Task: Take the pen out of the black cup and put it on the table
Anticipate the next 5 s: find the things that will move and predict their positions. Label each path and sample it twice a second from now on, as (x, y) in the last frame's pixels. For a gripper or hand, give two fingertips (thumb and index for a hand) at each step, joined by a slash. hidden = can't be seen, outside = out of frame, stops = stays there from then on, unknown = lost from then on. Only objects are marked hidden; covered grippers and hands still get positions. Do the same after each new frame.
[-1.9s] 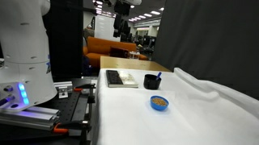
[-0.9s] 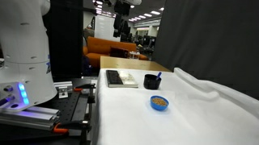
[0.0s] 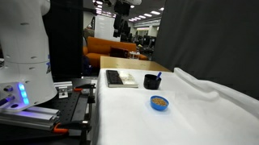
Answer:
human hand: outside outside outside outside (46, 34)/(55, 41) (55, 37)/(66, 46) (57, 34)/(68, 44) (57, 33)/(67, 41) (58, 34)/(66, 39) (62, 36)/(71, 41) (70, 40)/(79, 45)
gripper: (116, 37)/(118, 37) (116, 37)/(118, 37) (116, 37)/(118, 37) (116, 37)/(118, 37) (116, 37)/(118, 37) (118, 37)/(120, 37) (133, 32)/(131, 33) (134, 33)/(132, 34) stops

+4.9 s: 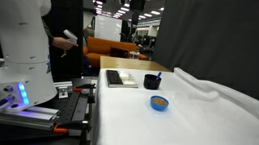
human hand: (69, 40)/(78, 46) (73, 40)/(81, 45) (73, 40)/(81, 45) (73, 41)/(81, 46) (77, 47)/(85, 52) (78, 50)/(85, 56) (76, 44)/(84, 49) (74, 38)/(82, 42) (76, 39)/(84, 43) (76, 45)/(84, 48) (75, 48)/(82, 52)
gripper: (134, 33)/(133, 34) (140, 32)/(138, 34) (141, 33)/(139, 34) (143, 34)/(141, 35) (152, 35)/(150, 36) (157, 41)/(155, 41) (158, 44)/(156, 44) (157, 43)/(155, 44) (157, 43)/(155, 44) (158, 51)/(156, 51) (157, 58)/(155, 58)

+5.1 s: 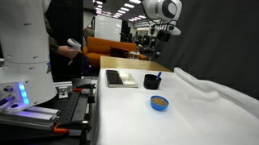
human hand: (74, 49)/(82, 52) (72, 40)/(81, 43) (70, 31)/(79, 33) (73, 36)/(81, 40) (75, 42)/(83, 46) (74, 45)/(82, 49) (74, 46)/(82, 50) stops
gripper: (157, 58)/(155, 58) (156, 59)/(155, 59) (156, 59)/(155, 59) (156, 62)/(155, 62) (157, 68)/(156, 67) (160, 70)/(158, 69) (161, 74)/(160, 73) (159, 74)/(158, 74) (160, 73)/(159, 72) (159, 74)/(158, 73) (158, 75)/(157, 74)

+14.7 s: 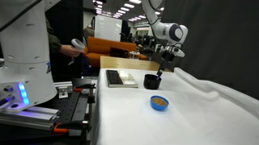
human hand: (77, 49)/(85, 53) (77, 49)/(85, 53) (77, 49)/(85, 53) (77, 49)/(85, 53) (77, 49)/(84, 53) (77, 49)/(84, 52) (76, 48)/(84, 52) (75, 46)/(83, 50) (74, 44)/(83, 49) (75, 42)/(84, 46) (76, 42)/(84, 46)

